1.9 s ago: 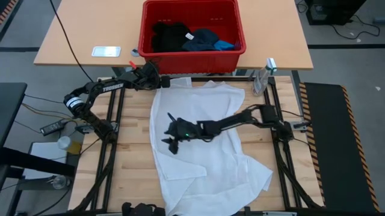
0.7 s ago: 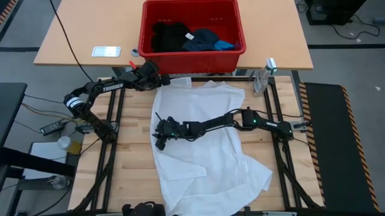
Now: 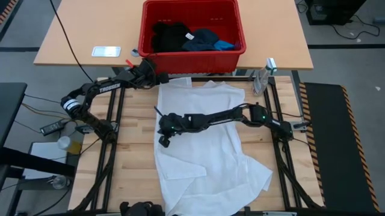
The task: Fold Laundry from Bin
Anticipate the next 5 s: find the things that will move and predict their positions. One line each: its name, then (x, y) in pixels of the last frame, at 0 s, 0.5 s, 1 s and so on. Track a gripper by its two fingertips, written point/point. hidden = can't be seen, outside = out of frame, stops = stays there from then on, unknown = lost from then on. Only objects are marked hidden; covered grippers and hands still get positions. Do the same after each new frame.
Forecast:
robot's left gripper: (160, 80)/(160, 80) (167, 80)/(167, 80) (175, 84)/(175, 84) (180, 87)/(180, 87) (182, 91)/(184, 91) (180, 84)/(187, 89) (180, 112)/(184, 120) (197, 147)/(199, 154) (214, 146)/(216, 155) stops
robot's right gripper: (158, 132)/(158, 132) (174, 132)/(174, 132) (184, 138)/(184, 137) (193, 138)/(193, 138) (192, 141)/(193, 139) (196, 138)/(199, 133) (217, 135)/(220, 129) (243, 139)/(246, 133) (254, 169)/(259, 163) (258, 188)/(264, 185) (264, 193)/(268, 187)

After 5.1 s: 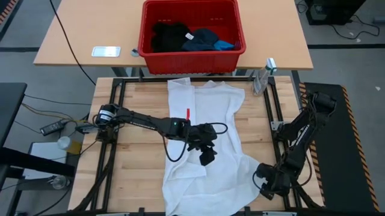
robot's left gripper: (214, 146)/(217, 153) (215, 144)/(217, 151) (216, 142)/(218, 150) (225, 148)/(228, 155) (220, 152)/(222, 159) (218, 141)/(221, 148) (217, 145)/(219, 153) (218, 150)/(220, 158) (215, 166)/(215, 175) (202, 167)/(202, 176) (207, 169)/(208, 179)
robot's right gripper: (266, 193)/(270, 187) (264, 178)/(266, 172) (238, 164)/(239, 158) (253, 162)/(254, 156) (259, 166)/(260, 159) (261, 168)/(261, 168) (260, 189)/(260, 189) (247, 187)/(247, 187) (227, 189)/(228, 189) (217, 192)/(217, 189) (239, 170)/(242, 163)

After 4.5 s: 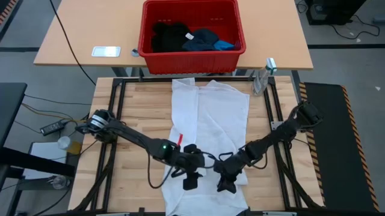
robot's left gripper: (202, 167)/(202, 176) (207, 169)/(208, 179) (209, 165)/(209, 174) (212, 148)/(212, 157) (204, 140)/(203, 148) (201, 136)/(200, 144) (184, 135)/(184, 142) (188, 133)/(188, 140) (220, 123)/(224, 128) (233, 119)/(237, 123) (232, 115)/(237, 119)
robot's right gripper: (217, 192)/(217, 189) (239, 170)/(242, 163) (250, 149)/(253, 141) (244, 115)/(251, 112) (243, 104)/(249, 104) (245, 101)/(251, 102) (245, 99)/(251, 100) (241, 98)/(241, 98) (232, 93)/(232, 93) (227, 94)/(227, 94) (225, 94)/(225, 94)

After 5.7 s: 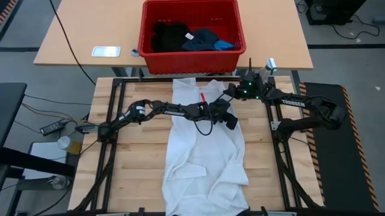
robot's left gripper: (232, 114)/(237, 118) (233, 113)/(236, 114) (231, 116)/(231, 116) (217, 113)/(217, 113) (212, 115)/(212, 115) (201, 111)/(201, 111) (198, 113)/(200, 115) (201, 111)/(203, 119) (180, 144)/(180, 151) (180, 116)/(184, 120) (165, 90)/(169, 91)
robot's right gripper: (223, 92)/(223, 92) (221, 93)/(221, 93) (222, 93)/(222, 93) (221, 91)/(221, 91) (218, 88)/(218, 88) (210, 87)/(210, 87) (204, 91)/(209, 90) (215, 95)/(224, 90) (223, 140)/(227, 129) (217, 121)/(225, 115) (214, 98)/(222, 97)

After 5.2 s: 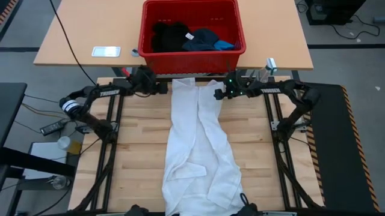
white t-shirt: (200, 152) (200, 152) (200, 152) (200, 152) (200, 151) (200, 150) (199, 146) (197, 141) (196, 140) (196, 147) (197, 150)
robot's left gripper: (165, 90)/(169, 90) (172, 90)/(177, 90) (172, 90)/(178, 91) (169, 92)/(174, 92) (176, 95)/(181, 95) (178, 93)/(178, 93) (176, 76)/(176, 76) (175, 66)/(175, 66) (179, 84)/(179, 84) (180, 104)/(180, 104) (174, 115)/(174, 115)
robot's right gripper: (214, 96)/(223, 95) (218, 92)/(227, 92) (217, 94)/(226, 93) (216, 95)/(223, 95) (213, 94)/(219, 94) (216, 94)/(217, 94) (214, 84)/(214, 84) (214, 75)/(214, 75) (210, 90)/(210, 90) (213, 104)/(213, 104) (217, 116)/(217, 116)

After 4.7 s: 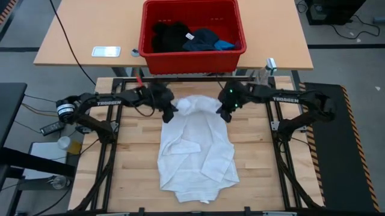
robot's left gripper: (178, 111)/(178, 111) (172, 117)/(172, 117) (174, 122)/(175, 126) (175, 117)/(176, 121) (175, 130)/(174, 133) (172, 112)/(175, 114) (174, 111)/(177, 113) (175, 110)/(177, 112) stops
robot's right gripper: (217, 112)/(217, 112) (219, 118)/(219, 118) (224, 124)/(225, 122) (218, 109)/(221, 105) (211, 108)/(214, 105) (206, 104)/(209, 100) (200, 95)/(203, 92) (200, 100)/(202, 97) (199, 96)/(199, 96) (206, 110)/(206, 110) (209, 133)/(209, 132)

